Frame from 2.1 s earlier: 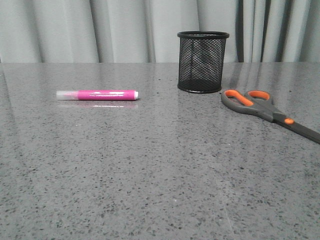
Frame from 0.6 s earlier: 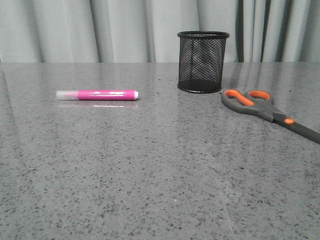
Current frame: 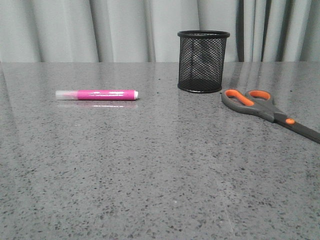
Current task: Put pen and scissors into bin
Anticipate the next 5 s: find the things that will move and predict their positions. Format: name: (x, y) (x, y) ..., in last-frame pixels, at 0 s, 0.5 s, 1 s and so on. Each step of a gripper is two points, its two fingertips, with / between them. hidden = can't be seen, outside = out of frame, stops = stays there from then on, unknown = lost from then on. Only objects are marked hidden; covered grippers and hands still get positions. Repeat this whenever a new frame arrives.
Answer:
pink pen: (97, 95) (97, 95) (97, 95) (97, 95) (97, 95) (97, 95) (97, 95) (105, 61) (141, 57) (177, 53) (213, 49)
robot's left gripper: outside outside outside outside/(6, 26) (97, 63)/(97, 73) (116, 89)/(116, 99) (112, 98)/(112, 104) (124, 63)/(124, 65) outside (223, 13)/(228, 13) (217, 9)/(235, 8)

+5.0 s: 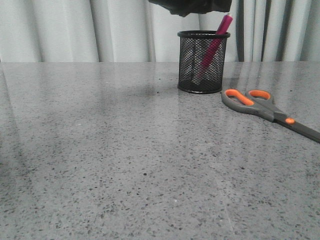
pink pen: (213, 49) (209, 51) (205, 53) stops
gray and orange scissors: (271, 113) (271, 113) (271, 113) (271, 113) (271, 113) (271, 113) (271, 113) (271, 113) (270, 113) (260, 76) (245, 13)
robot's left gripper: (217, 9)/(235, 8) outside outside outside outside stops
robot's right gripper: outside outside outside outside (280, 86)/(301, 85) (275, 98)/(298, 90) (266, 107)/(290, 100) (260, 107)/(284, 102) (250, 124)/(272, 116) (256, 121)/(268, 117) outside

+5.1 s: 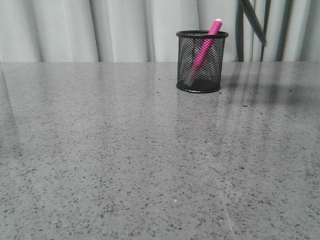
pink pen: (203, 53) (203, 53) (203, 53) (203, 53) (196, 52) stops
gray and orange scissors: (242, 0) (212, 2) (204, 12) (209, 26) (199, 34) (192, 37) stops
robot's right gripper: outside outside (190, 7)/(202, 6) (194, 18)/(205, 17) (190, 15)/(209, 13) outside outside stops

